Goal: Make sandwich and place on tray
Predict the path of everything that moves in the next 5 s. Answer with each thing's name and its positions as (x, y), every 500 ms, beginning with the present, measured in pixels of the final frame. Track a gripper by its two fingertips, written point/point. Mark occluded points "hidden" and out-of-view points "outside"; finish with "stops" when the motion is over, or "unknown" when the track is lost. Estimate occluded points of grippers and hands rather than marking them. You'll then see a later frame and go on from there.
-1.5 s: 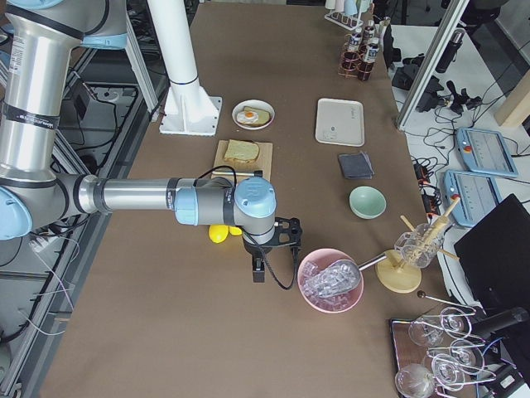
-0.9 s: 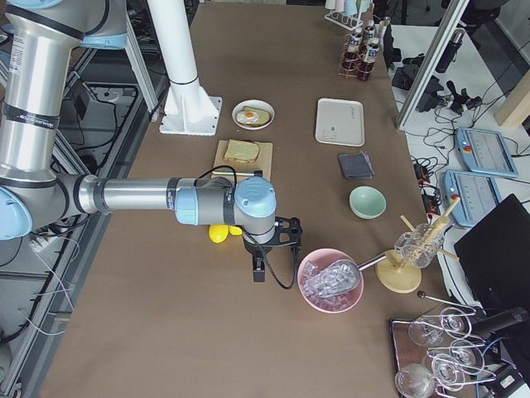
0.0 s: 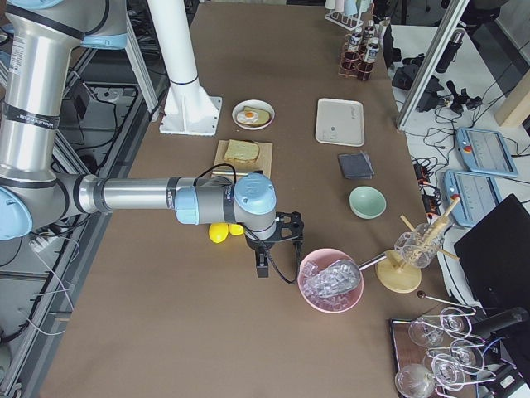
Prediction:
robot's left gripper: outside outside (311, 0)/(303, 4) (305, 20)/(300, 24) (295, 42)/(293, 46) (286, 61)/(285, 65) (283, 66)/(282, 70) stops
robot's right gripper: (263, 243)/(264, 272) (269, 232)/(273, 261) (272, 210)/(280, 238) (278, 192)/(281, 219) (276, 171)/(275, 193) (263, 156)/(258, 175) (245, 148)/(240, 164) (233, 148)/(229, 161) stops

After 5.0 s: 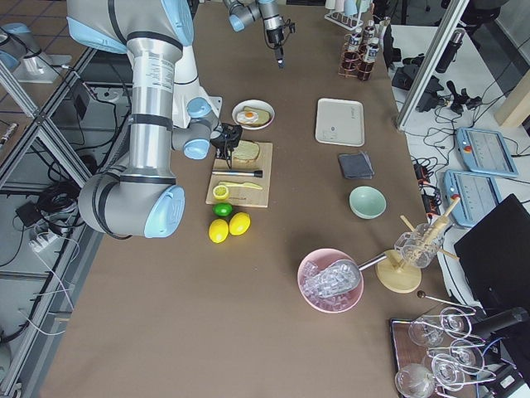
plain bread slice: (243, 151) (249, 146) (254, 141) (260, 130) (265, 106) (263, 104) (259, 106) (257, 108) (255, 110) stops
robot's right gripper: (232, 151)/(229, 160) (233, 152)/(233, 152) (240, 144)/(240, 144) (255, 121)/(255, 121) (258, 96)/(258, 96) (250, 90)/(250, 90) (250, 98)/(250, 98) (249, 108)/(249, 108) (245, 114)/(244, 114) (246, 112)/(244, 116) (272, 116)/(267, 131)

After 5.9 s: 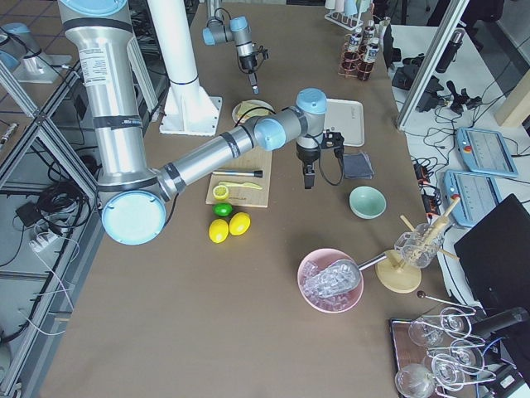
plain bread slice: (253, 111) (253, 111) (253, 111) (256, 110) (259, 109) (271, 105) (289, 99) (311, 103) (334, 110) (347, 114) (347, 114)
round white plate: (253, 114) (253, 114) (253, 114) (254, 114) (256, 113) (267, 109) (286, 103) (307, 107) (330, 112) (344, 116) (343, 117)
bread slice with fried egg: (253, 116) (253, 116) (253, 116) (255, 116) (257, 115) (268, 111) (286, 106) (308, 109) (331, 116) (345, 120) (345, 121)
robot's left gripper: (257, 93)/(257, 96) (256, 100)/(256, 103) (256, 102)/(257, 105) (257, 104)/(257, 105) (257, 105)/(257, 105) (264, 101)/(264, 101) (284, 94)/(284, 94) (315, 94)/(315, 94) (338, 100)/(339, 100) (341, 103)/(341, 103) (336, 90)/(336, 97)
robot's right gripper: (305, 168)/(307, 187) (297, 191)/(299, 213) (297, 193)/(298, 216) (298, 196)/(299, 219) (297, 197)/(298, 221) (296, 199)/(297, 222) (292, 204)/(292, 227) (286, 209)/(285, 233) (283, 212)/(282, 236) stops

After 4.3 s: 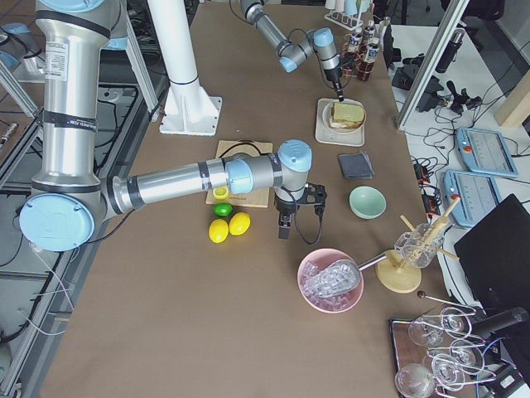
robot's left gripper: (341, 103)/(341, 103) (339, 96)/(340, 102) (326, 81)/(326, 88) (307, 49)/(305, 55) (303, 16)/(299, 23) outside/(297, 1) outside outside stops
robot's right gripper: (283, 213)/(282, 237) (283, 214)/(282, 238) (281, 218)/(279, 242) (281, 223)/(278, 247) (272, 240)/(270, 267) (262, 257)/(260, 285) stops

